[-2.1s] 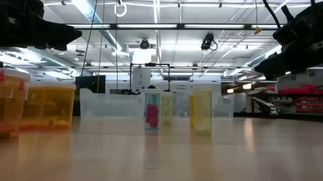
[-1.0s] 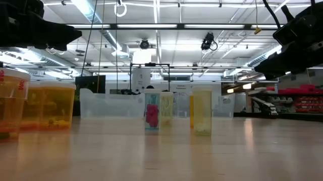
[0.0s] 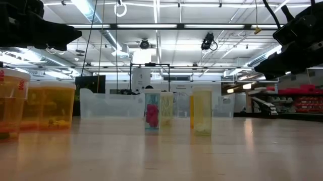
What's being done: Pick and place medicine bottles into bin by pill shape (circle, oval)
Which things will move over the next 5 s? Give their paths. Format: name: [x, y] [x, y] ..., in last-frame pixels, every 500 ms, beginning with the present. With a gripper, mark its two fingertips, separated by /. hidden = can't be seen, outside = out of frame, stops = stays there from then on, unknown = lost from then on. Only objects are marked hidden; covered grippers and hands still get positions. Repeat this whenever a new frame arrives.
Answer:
robot's right gripper: [258, 68]/[255, 70] [258, 68]/[255, 70] [258, 68]/[254, 70] [240, 53]/[240, 54] [240, 48]/[239, 51] [231, 52]/[231, 55] [214, 66]/[213, 69] [204, 74]/[203, 76] [194, 70]/[189, 74] [194, 72]/[186, 76] [196, 79]/[186, 83]

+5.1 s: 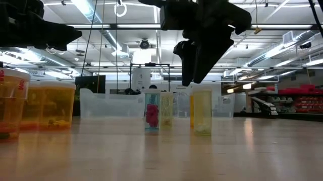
orange pill bottle: [196, 110] [196, 110] [196, 107] [195, 103] [196, 97] [198, 88] [201, 78] [209, 93] [214, 105] [213, 107] [211, 107]
robot's right gripper: [197, 82]/[186, 86] [203, 99]/[191, 100] [198, 102]/[190, 103] [196, 104]/[191, 104] [194, 90]/[190, 90] [197, 78]/[195, 78] [199, 73]/[199, 73] [209, 94]/[210, 94] [212, 104]/[214, 103] [210, 103]/[211, 102] [209, 103]/[210, 102]

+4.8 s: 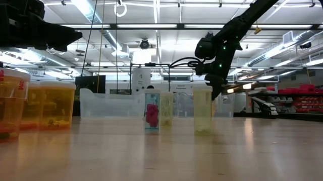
robot's right gripper: [209, 103]/[211, 102] [208, 103]/[210, 102] [208, 103]/[209, 102] [207, 102]/[209, 102] [209, 106]/[211, 106] [210, 104]/[211, 104] [212, 107]/[213, 106] [211, 107]/[213, 106] [204, 97]/[207, 96] [186, 85]/[188, 87] [177, 69]/[175, 75]

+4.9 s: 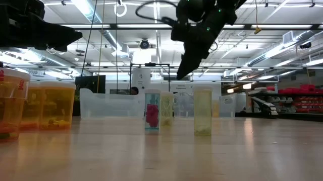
pale yellow pill bottle: [167, 109] [167, 109] [167, 109] [167, 109] [167, 109] [167, 109] [167, 109] [178, 81] [187, 89] [196, 96] hidden
robot's right gripper: [179, 74]/[178, 79] [174, 60]/[169, 68] [164, 74]/[158, 79] [164, 80]/[156, 85] [165, 91]/[158, 94] [169, 96]/[163, 97] [168, 96]/[164, 97] [180, 72]/[178, 73] [187, 68]/[187, 69] [190, 90]/[192, 90] [194, 100]/[196, 100]

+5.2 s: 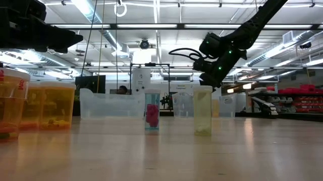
robot's right gripper: [196, 100]/[197, 100] [196, 100]/[198, 100] [196, 100]/[199, 99] [178, 81]/[181, 81] [164, 57]/[164, 61] [150, 61]/[145, 68] [143, 84]/[138, 86] [154, 95]/[148, 95] [157, 103]/[153, 102] [156, 102]/[153, 102] [154, 102]/[152, 102]

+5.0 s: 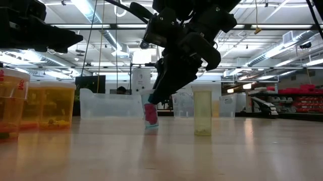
blue bottle with pink pills: [150, 109] [151, 98] [163, 75] [177, 70] [187, 79] [195, 97] [197, 102] [198, 105] hidden hidden hidden
robot's right gripper: [154, 102]/[152, 102] [155, 91]/[153, 92] [167, 70]/[165, 71] [181, 62]/[180, 63] [192, 76]/[192, 76] [194, 92]/[194, 93] [190, 99]/[190, 100] [188, 96]/[188, 97] [187, 96]/[189, 97] [180, 105]/[183, 107] [183, 109]/[186, 110]

